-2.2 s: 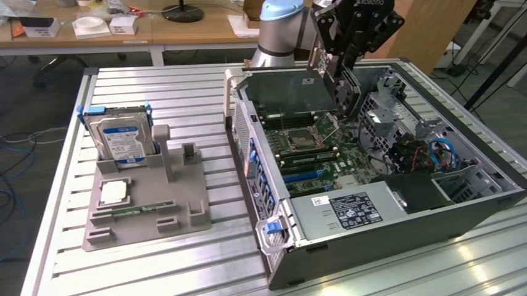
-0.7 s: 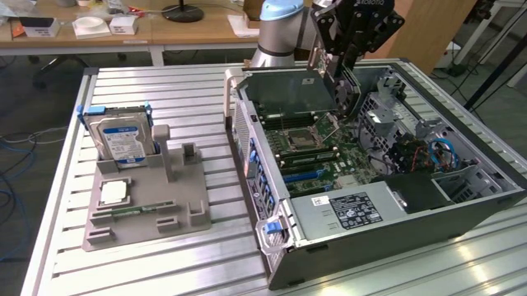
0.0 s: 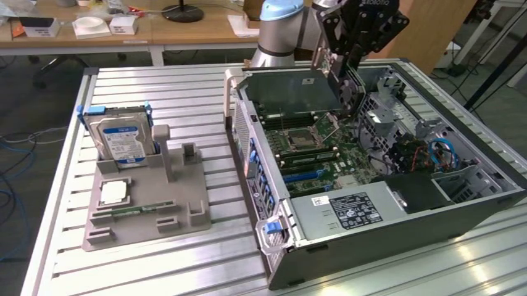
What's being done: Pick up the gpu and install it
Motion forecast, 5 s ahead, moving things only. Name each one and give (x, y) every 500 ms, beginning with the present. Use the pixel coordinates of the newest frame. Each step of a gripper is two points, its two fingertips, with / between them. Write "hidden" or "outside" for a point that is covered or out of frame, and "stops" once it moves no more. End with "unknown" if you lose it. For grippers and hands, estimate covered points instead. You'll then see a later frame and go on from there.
graphics card: (341, 79) (345, 78) (349, 77) stops
gripper: (347, 74)/(338, 74) (353, 73)/(344, 73) (358, 73)/(349, 73) stops

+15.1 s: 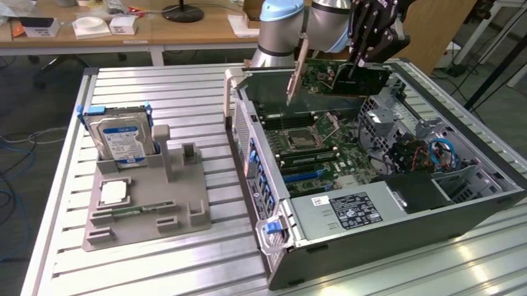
graphics card: (339, 77) (339, 78) (339, 79) (339, 80) (340, 82) (340, 85) stops

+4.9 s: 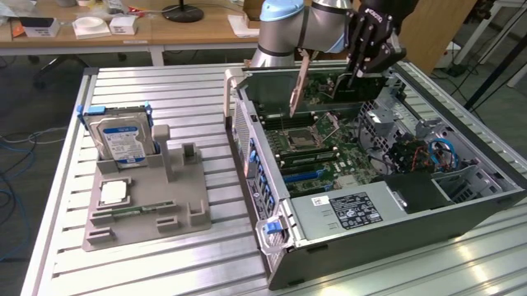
graphics card: (338, 87) (336, 90) (335, 93) (333, 96) (333, 98) (333, 98) (332, 99) (332, 101) (331, 104) (330, 107) (328, 110)
gripper: (348, 80)/(353, 86) (348, 83)/(352, 88) (346, 86)/(351, 92) (345, 89)/(349, 95) (345, 90)/(349, 96) (345, 90)/(349, 96) (344, 91)/(348, 97) (343, 94)/(347, 99) (342, 97)/(346, 103) (342, 100)/(346, 106) (340, 104)/(344, 110)

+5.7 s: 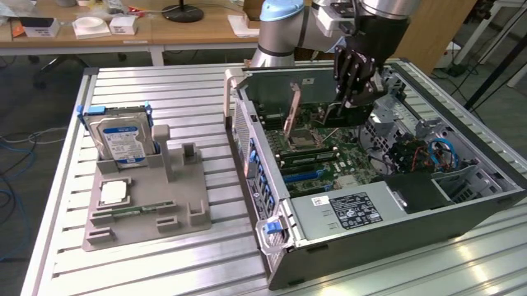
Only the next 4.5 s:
graphics card: (327, 113) (326, 117) (325, 121) (324, 124) (323, 128) (321, 132) (319, 136) (317, 143) (316, 147) (315, 148)
gripper: (338, 109)/(342, 115) (337, 112)/(341, 118) (336, 115)/(340, 121) (336, 118)/(340, 125) (336, 122)/(339, 128) (335, 126)/(338, 132) (333, 130)/(337, 137) (329, 138)/(332, 145) stops

